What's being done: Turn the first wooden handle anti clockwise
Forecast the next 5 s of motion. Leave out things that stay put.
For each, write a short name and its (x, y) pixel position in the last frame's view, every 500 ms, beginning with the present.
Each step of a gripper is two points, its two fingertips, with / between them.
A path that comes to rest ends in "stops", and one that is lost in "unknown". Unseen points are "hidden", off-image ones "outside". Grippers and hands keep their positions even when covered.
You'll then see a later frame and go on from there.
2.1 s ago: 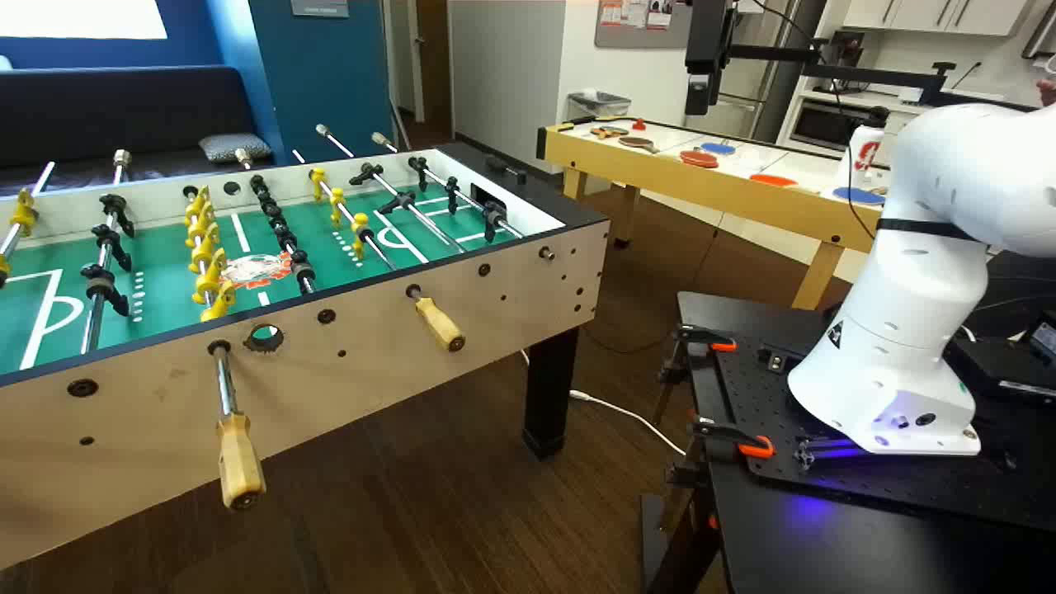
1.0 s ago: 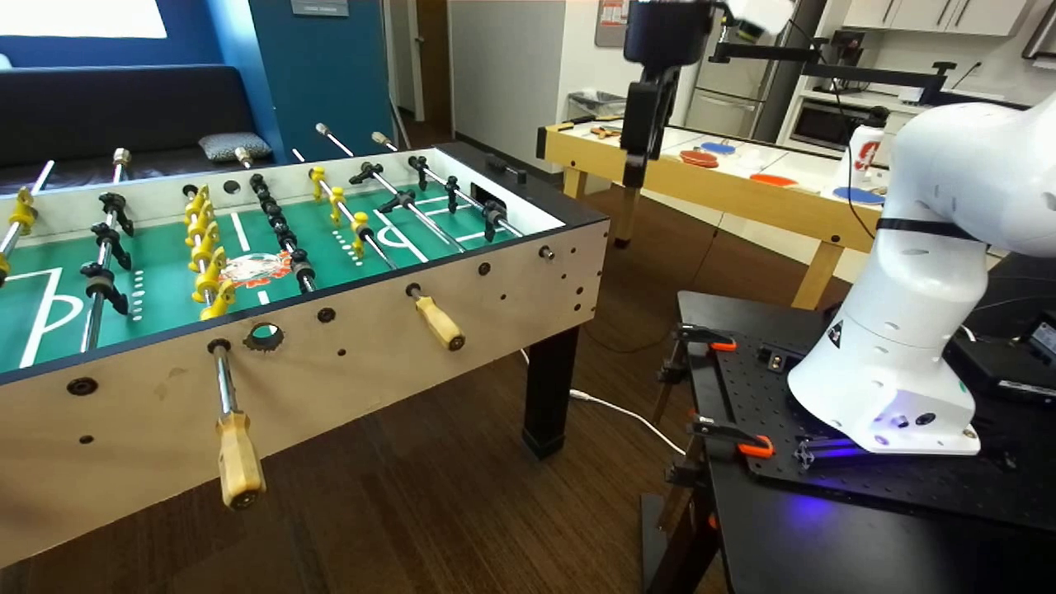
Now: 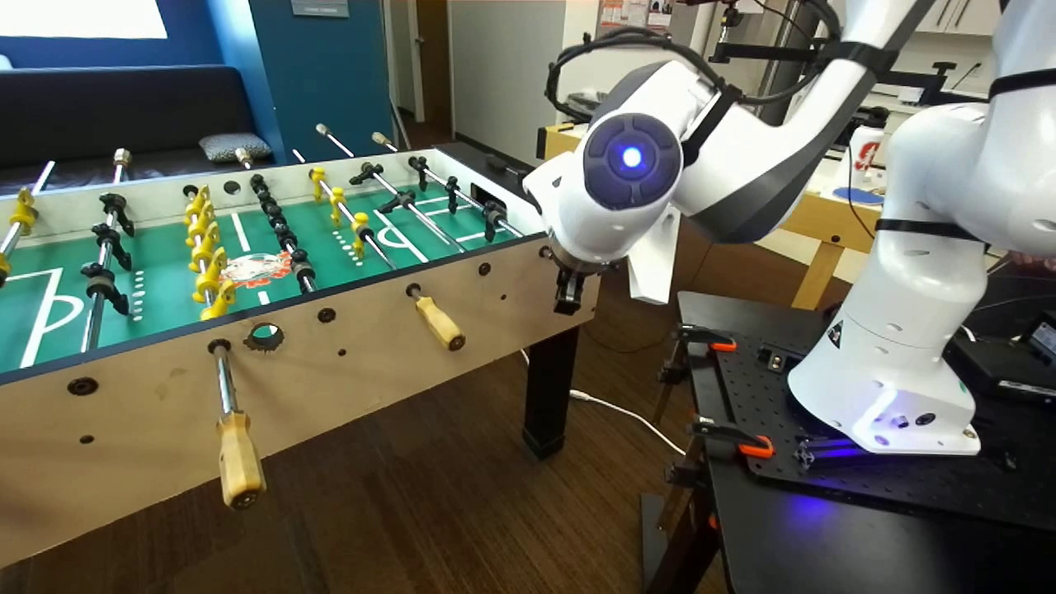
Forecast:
gripper: (571, 243)/(562, 298) (551, 276)/(548, 332) (539, 265)/(536, 320) (515, 306)/(510, 354) (486, 322)/(481, 367) (455, 328)/(453, 372) (438, 326)/(439, 370) (443, 324)/(445, 367) (443, 322)/(443, 346) stops

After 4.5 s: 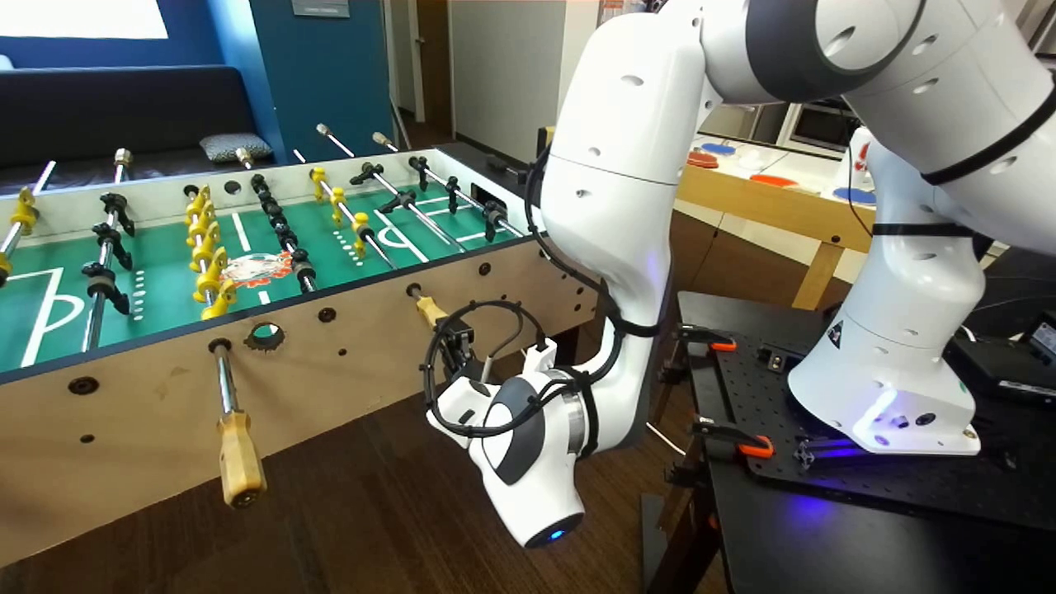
gripper: (442, 322)/(443, 340) (440, 324)/(446, 340) (438, 330)/(451, 340) (438, 336)/(456, 338) (438, 338)/(458, 337) (439, 340)/(459, 336) (442, 343)/(461, 331) (446, 343)/(460, 326) (450, 340)/(456, 321) (453, 336)/(451, 318) (454, 334)/(448, 319)

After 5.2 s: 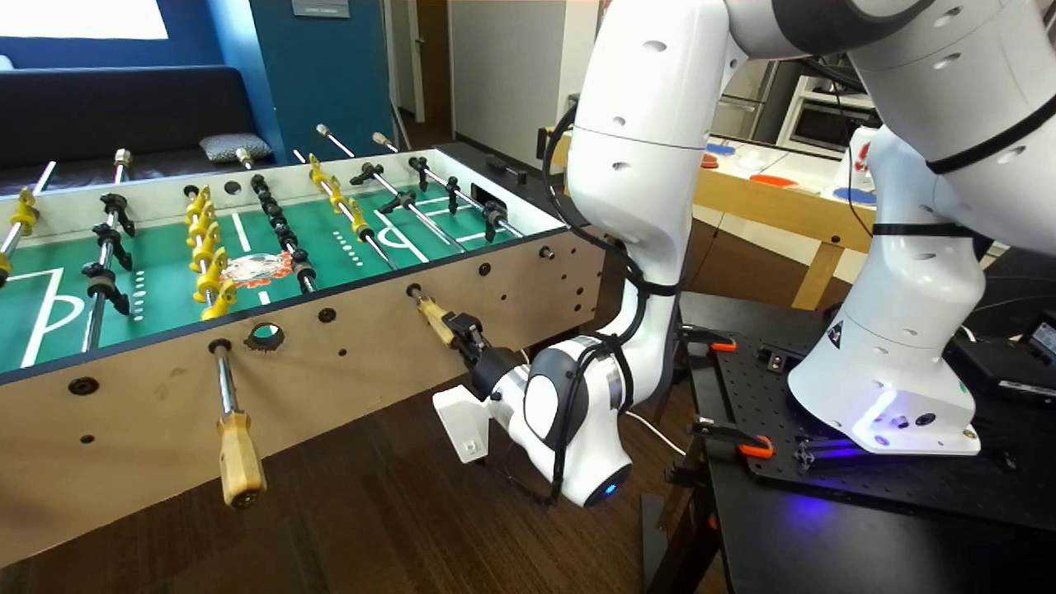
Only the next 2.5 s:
gripper: (455, 334)/(448, 319) (457, 333)/(447, 321) (476, 351)/(451, 329) (494, 346)/(465, 313) (483, 314)/(458, 260) (487, 267)/(477, 200)

